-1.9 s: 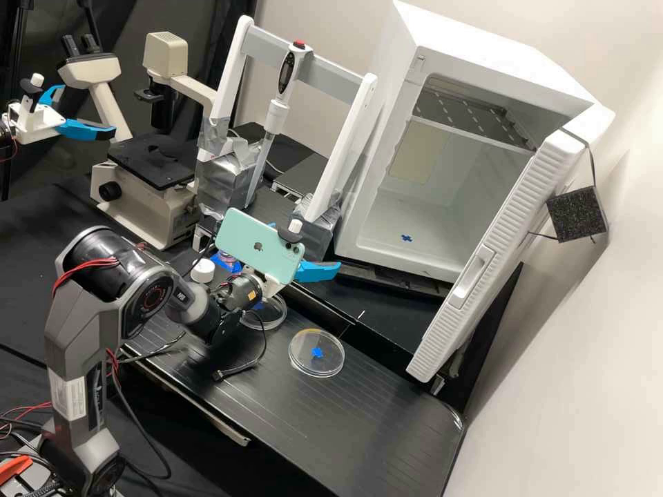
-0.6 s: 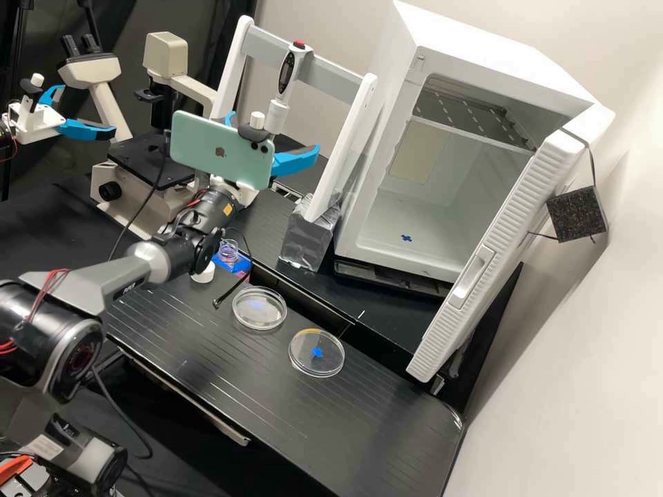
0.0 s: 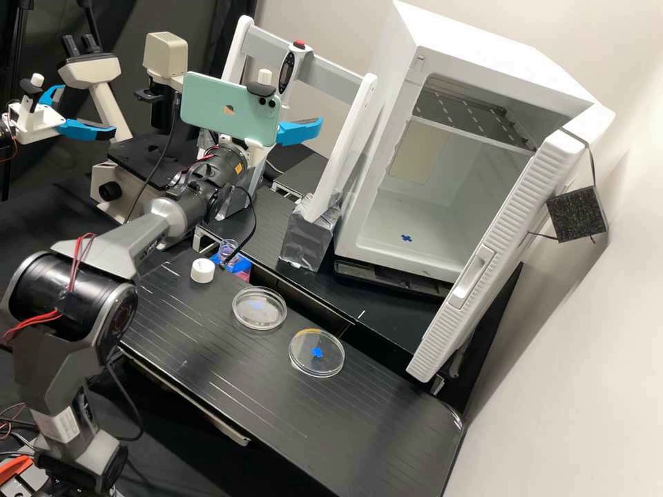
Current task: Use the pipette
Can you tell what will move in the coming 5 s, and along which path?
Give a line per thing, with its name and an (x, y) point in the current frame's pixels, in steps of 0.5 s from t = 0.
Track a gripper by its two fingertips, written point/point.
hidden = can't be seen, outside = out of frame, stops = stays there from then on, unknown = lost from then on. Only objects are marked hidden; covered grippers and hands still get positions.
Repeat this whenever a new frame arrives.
white pipette with red button: (276, 116) (276, 116) (276, 117) (277, 117) (278, 118) (279, 119) (277, 118) (276, 114) (277, 113) (279, 117) (275, 141)
robot's right gripper: (293, 110)/(273, 103) (296, 110)/(277, 103) (303, 115)/(284, 108) (300, 114)/(281, 107) (296, 111)/(277, 105) (295, 110)/(276, 104) (293, 109)/(274, 102) (290, 107)/(271, 99) (304, 98)/(285, 89) (297, 109)/(277, 98) (291, 135)/(272, 123)

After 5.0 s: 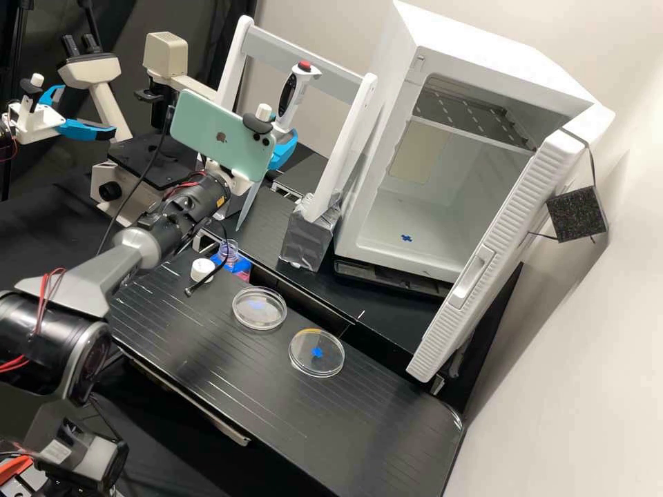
white pipette with red button: (275, 141) (265, 153) (260, 174) (256, 185) (254, 184) (252, 181) (258, 160) (250, 158) (292, 187) (294, 200) (283, 155)
robot's right gripper: (291, 135)/(272, 123) (281, 144)/(262, 132) (278, 168)/(259, 157) (275, 177)/(257, 165) (267, 186)/(249, 175) (264, 184)/(246, 173) (274, 155)/(254, 143) (268, 155)/(245, 145) (310, 186)/(287, 174) (311, 200)/(289, 187) (287, 152)/(263, 142)

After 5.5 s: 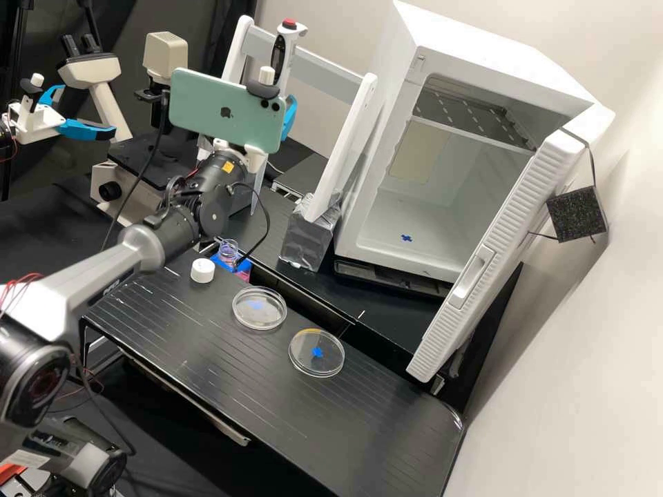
white pipette with red button: (272, 111) (287, 104) (252, 99) (261, 97) (273, 107) (279, 116) (281, 118) stops
robot's right gripper: (292, 101)/(270, 93) (308, 92)/(287, 83) (267, 86)/(247, 77) (280, 83)/(259, 74) (287, 92)/(267, 82) (292, 104)/(273, 93) (295, 108)/(276, 97) (320, 124)/(256, 91) (327, 122)/(263, 89) (315, 137)/(250, 100) (272, 135)/(189, 93)

